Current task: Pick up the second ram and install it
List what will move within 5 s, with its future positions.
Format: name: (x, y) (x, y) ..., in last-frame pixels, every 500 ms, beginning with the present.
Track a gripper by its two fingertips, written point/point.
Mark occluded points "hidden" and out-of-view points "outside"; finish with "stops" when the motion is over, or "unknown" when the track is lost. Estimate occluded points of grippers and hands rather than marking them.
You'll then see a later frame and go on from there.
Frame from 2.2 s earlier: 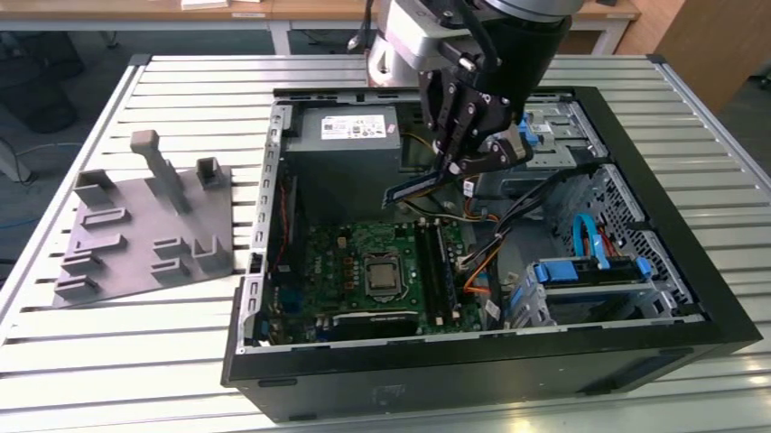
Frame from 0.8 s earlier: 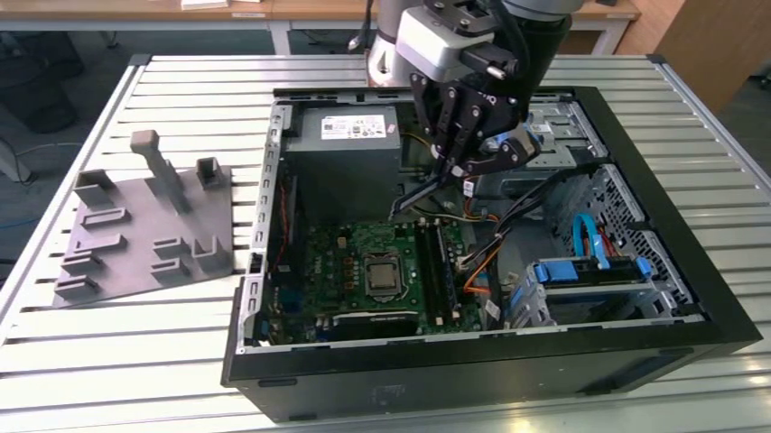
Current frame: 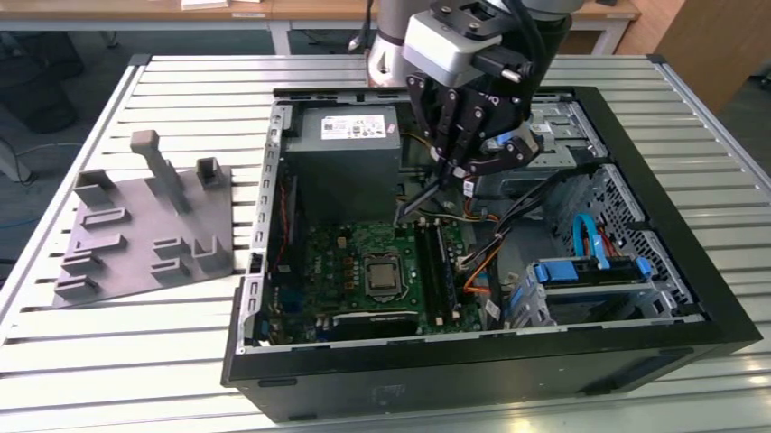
blue RAM stick: (442, 184) (442, 185) (442, 187) (442, 188) (442, 190) (442, 191) (443, 193) (444, 194) stops

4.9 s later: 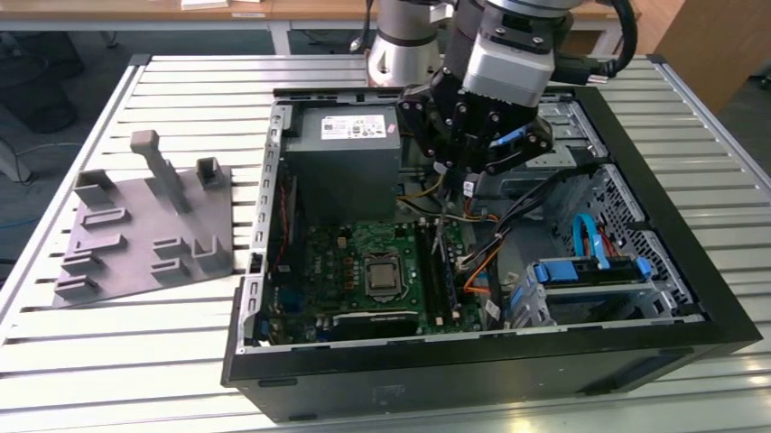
gripper: (445, 197)/(449, 198) (446, 198)/(450, 199) (447, 199)/(451, 200) (448, 200)/(452, 201) (449, 201)/(453, 201) (450, 201)/(454, 202) (451, 201)/(455, 202) (448, 190)/(452, 190) (445, 179)/(449, 179) stops

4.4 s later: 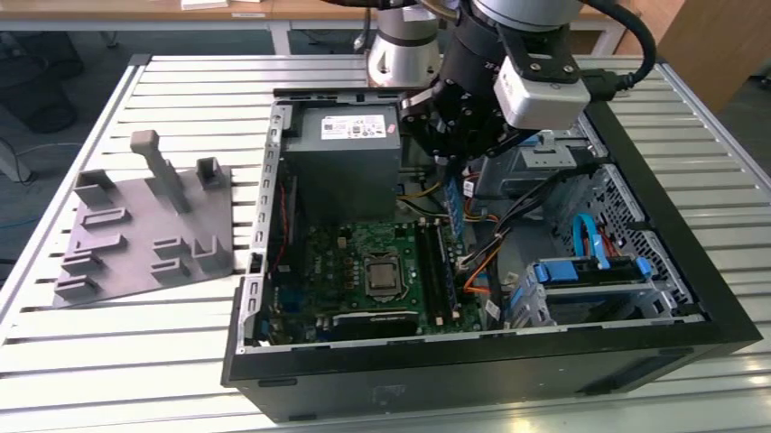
blue RAM stick: (454, 207) (453, 209) (452, 211) (452, 213) (451, 216) (450, 217) (449, 219) (449, 220) stops
gripper: (444, 182)/(448, 182) (444, 184)/(448, 184) (443, 188)/(447, 189) (442, 192)/(446, 192) (441, 195)/(445, 195) (441, 197)/(445, 197) (441, 198)/(444, 198) stops

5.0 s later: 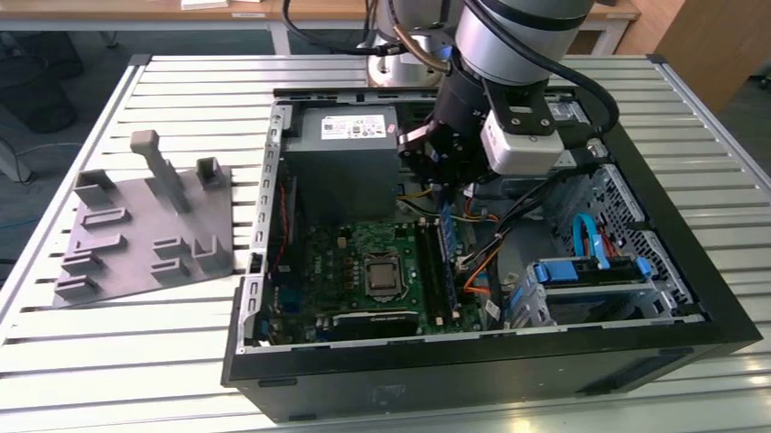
blue RAM stick: (447, 225) (446, 228) (445, 231) (445, 233) (445, 235) (445, 237) (443, 238) (443, 240) stops
gripper: (439, 204)/(443, 204) (439, 207)/(442, 207) (438, 209)/(442, 209) (438, 211)/(441, 212) (437, 214)/(441, 214) (437, 216)/(440, 216) (436, 217)/(440, 217) stops

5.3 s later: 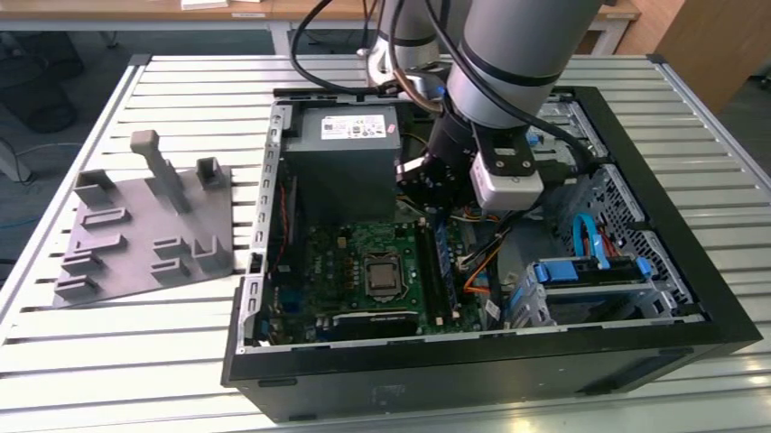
blue RAM stick: (442, 247) (442, 248) (441, 250) (441, 251) (441, 253) (440, 255) (440, 257) (440, 259) stops
gripper: (435, 224)/(438, 224) (435, 226)/(438, 226) (434, 228)/(438, 228) (434, 230)/(437, 230) (433, 232)/(437, 232) (433, 234)/(436, 234) (432, 237)/(436, 237) (432, 239)/(435, 239) (431, 242)/(434, 242) stops

